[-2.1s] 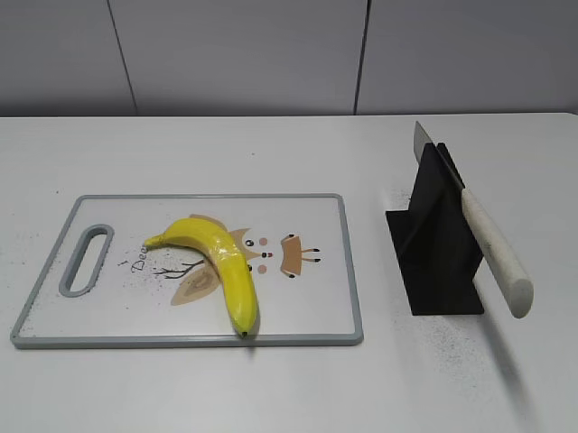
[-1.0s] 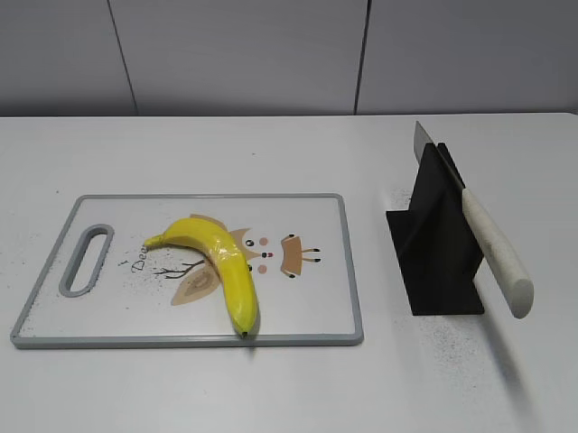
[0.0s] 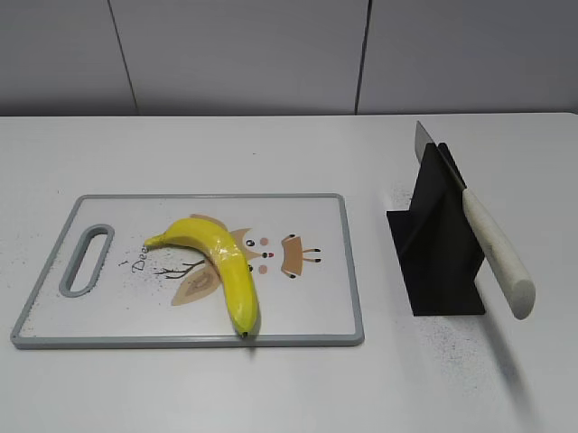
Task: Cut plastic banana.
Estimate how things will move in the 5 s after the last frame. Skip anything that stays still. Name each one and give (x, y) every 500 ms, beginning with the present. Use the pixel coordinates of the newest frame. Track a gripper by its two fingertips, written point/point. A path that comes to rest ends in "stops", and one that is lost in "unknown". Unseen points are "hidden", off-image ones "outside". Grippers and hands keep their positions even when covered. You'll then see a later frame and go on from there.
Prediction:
white-handled knife: (473, 217) (473, 217) (473, 217) (473, 217) (477, 215) (483, 204) (498, 144) (503, 33) (439, 14) (340, 83) (269, 146)
robot's left gripper: outside outside outside outside outside outside outside outside outside outside (114, 107)/(108, 163)
robot's right gripper: outside (571, 226)/outside (488, 264)/(557, 261) (473, 285)/(534, 282) (490, 291)/(509, 291) (497, 274)/(516, 273) (519, 224)/(540, 224) (542, 107)/(563, 104) (504, 82)/(517, 73) (449, 127)/(451, 114) (386, 172)/(383, 160)

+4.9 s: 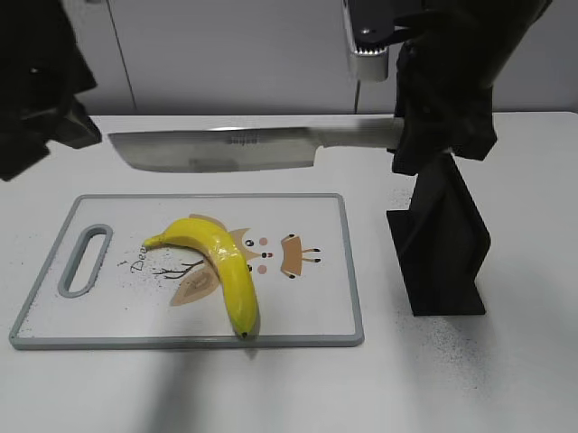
white-handled knife: (274, 146) (254, 147) (256, 164) (257, 205) (255, 237) (244, 210) (244, 145) (244, 129) (248, 129) (267, 88) (338, 17)
robot's left gripper: (94, 84)/(92, 144) (137, 139)/(128, 183) (147, 188)/(147, 189) (158, 221)/(158, 221) (183, 277)/(184, 277) (172, 244)/(172, 245) (144, 174)/(144, 174) (144, 158)/(143, 170) (150, 128)/(160, 182) (73, 42)/(111, 91) outside
robot's right gripper: (401, 167)/(398, 154) (372, 167)/(369, 155) (362, 179)/(358, 167) (348, 200)/(345, 191) (349, 256)/(346, 247) (344, 212)/(341, 202) (345, 153)/(343, 142) (346, 144)/(344, 133) (347, 142)/(346, 131) (363, 116)/(365, 105) (397, 62)/(410, 56)

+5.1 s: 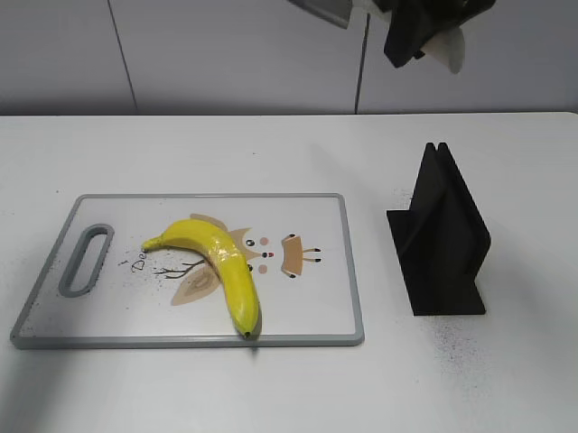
white-handled knife: (350, 5) (453, 24) (519, 116) (523, 152) (508, 174) (493, 206) (477, 226) stops
robot's right gripper: (402, 50)/(418, 45) (487, 90)/(507, 89) (568, 212)/outside (560, 240)/outside (533, 250)/(554, 250) (507, 265)/(527, 265) (477, 268)/(527, 267) (471, 181)/(550, 170) outside outside outside

